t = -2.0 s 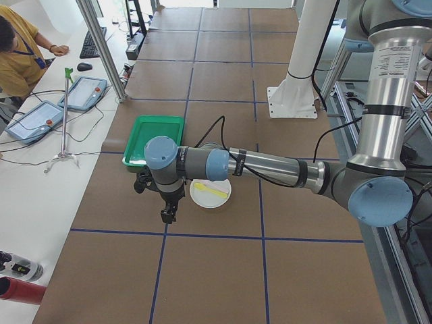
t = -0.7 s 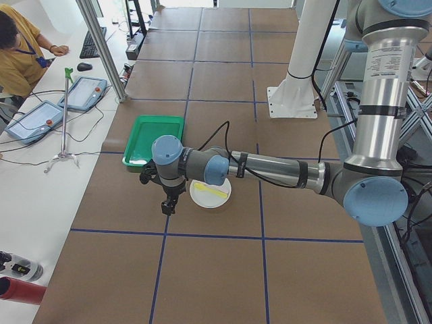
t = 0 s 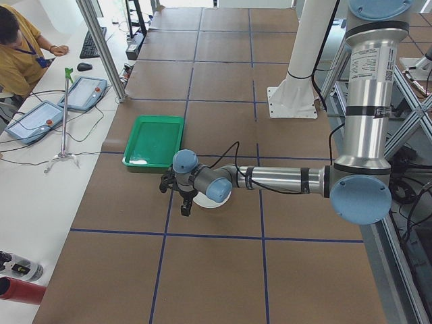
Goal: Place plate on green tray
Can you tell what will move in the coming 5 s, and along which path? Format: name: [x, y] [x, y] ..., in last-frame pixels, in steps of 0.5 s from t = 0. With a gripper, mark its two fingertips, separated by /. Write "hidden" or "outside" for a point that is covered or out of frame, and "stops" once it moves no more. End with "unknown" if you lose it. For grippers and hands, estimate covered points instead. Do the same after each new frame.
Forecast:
white plate: [210, 192] [210, 192] [210, 190] [210, 188] [209, 184] [202, 168] [193, 153] [171, 144] [154, 137] stops
black robot gripper: [185, 216]/[187, 213] [188, 217]/[190, 215] [190, 215]/[192, 212] [192, 211]/[194, 209] [193, 207]/[195, 204] [189, 192]/[191, 189] [182, 176]/[184, 174] [155, 161]/[157, 159] [134, 149]/[136, 147] stops

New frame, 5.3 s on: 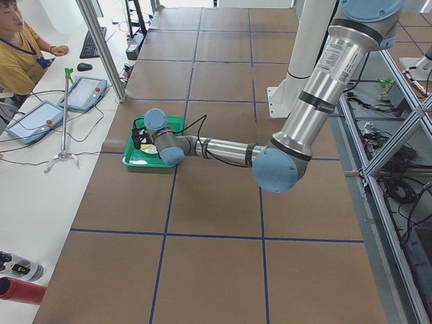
black robot gripper: [137, 149]/[140, 146] [143, 194]/[146, 190] [147, 234]/[150, 230] [150, 257]/[154, 253] [162, 250]/[165, 246] [175, 243]/[176, 239] [186, 239]/[187, 235] [193, 246]/[194, 242] stops

